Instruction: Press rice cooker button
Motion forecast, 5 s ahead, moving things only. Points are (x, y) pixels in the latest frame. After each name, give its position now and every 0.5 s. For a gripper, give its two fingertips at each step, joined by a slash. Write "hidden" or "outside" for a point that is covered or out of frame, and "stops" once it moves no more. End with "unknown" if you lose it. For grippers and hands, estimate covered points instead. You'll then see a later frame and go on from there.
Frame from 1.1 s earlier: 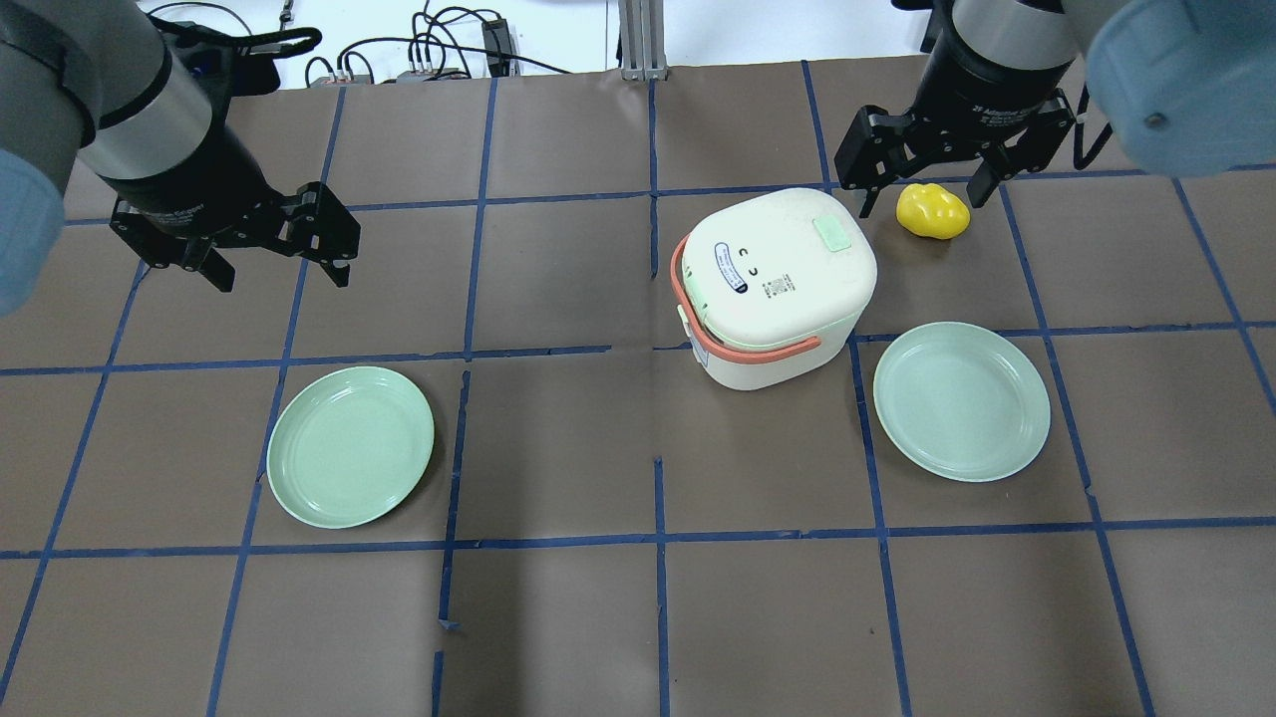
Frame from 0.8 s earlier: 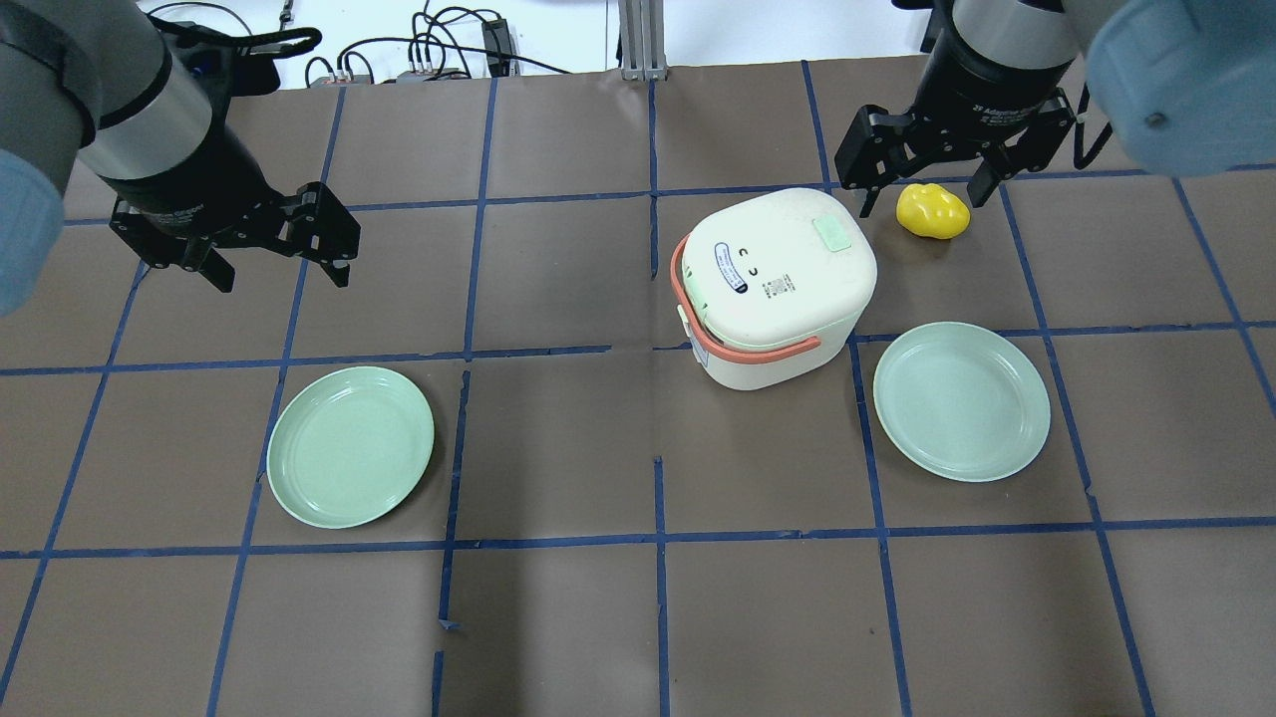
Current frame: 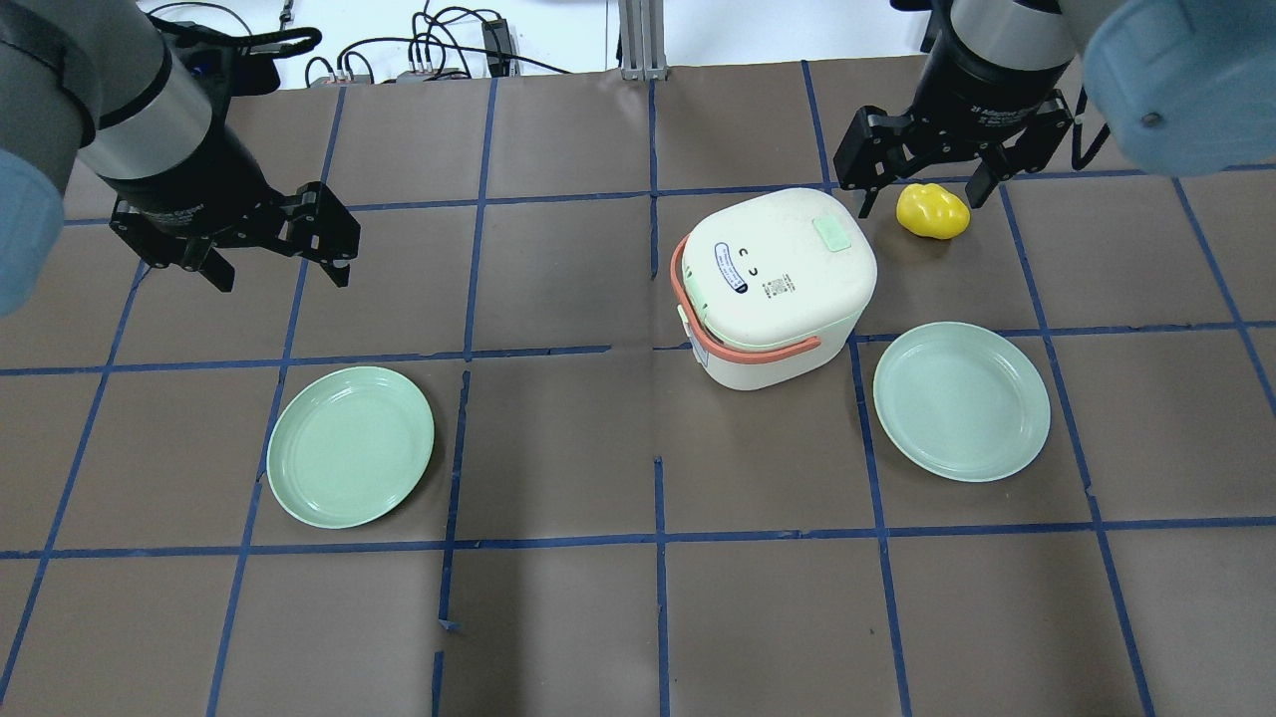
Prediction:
robot's right gripper: (863, 209)/(968, 200) (870, 209)/(946, 204) (891, 176)/(891, 176) (838, 184)/(838, 184) (826, 196)/(827, 196) (826, 201)/(827, 201) (826, 203)/(826, 203) (831, 201)/(832, 201) (831, 209)/(831, 209) (831, 208)/(831, 208) (836, 196)/(836, 196)

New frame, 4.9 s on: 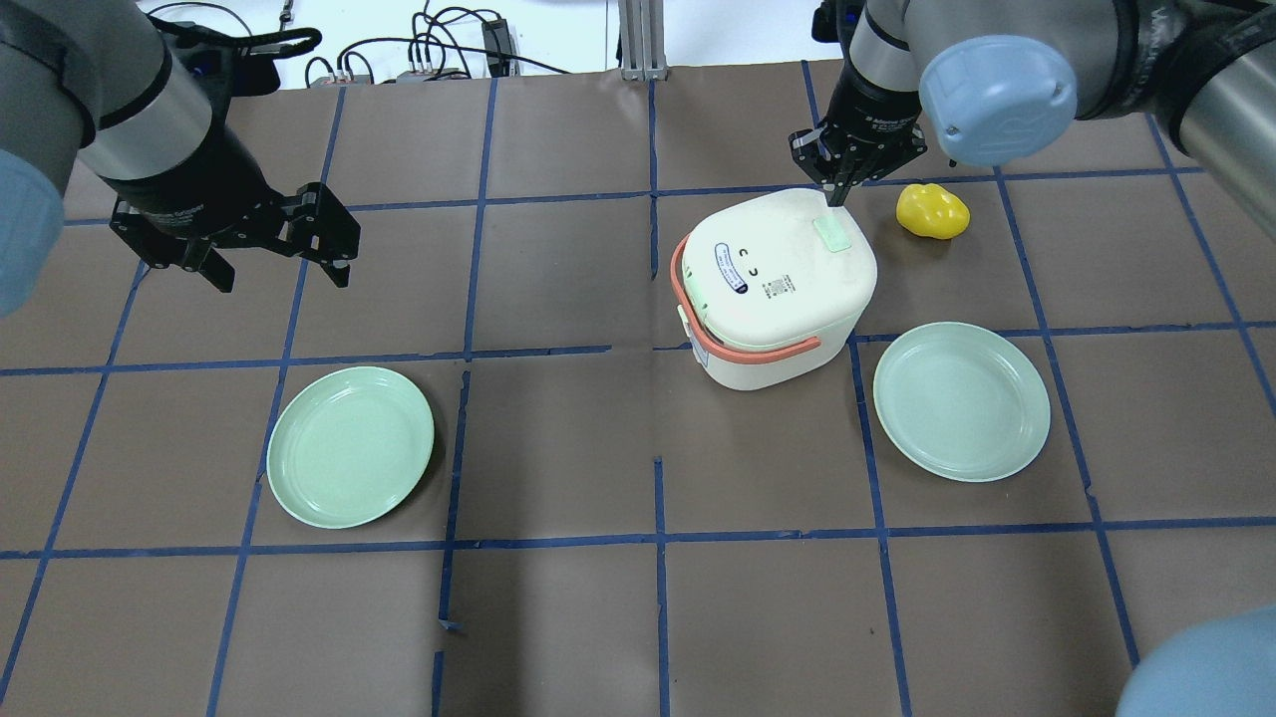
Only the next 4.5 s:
robot's right gripper: (835, 198)/(835, 198) (837, 202)/(837, 202) (834, 221)/(834, 221) (833, 223)/(833, 223) (837, 209)/(839, 209) (840, 188)/(901, 182) (883, 133)/(990, 123) (887, 151)/(994, 143) (883, 175)/(988, 168) (885, 193)/(991, 191)

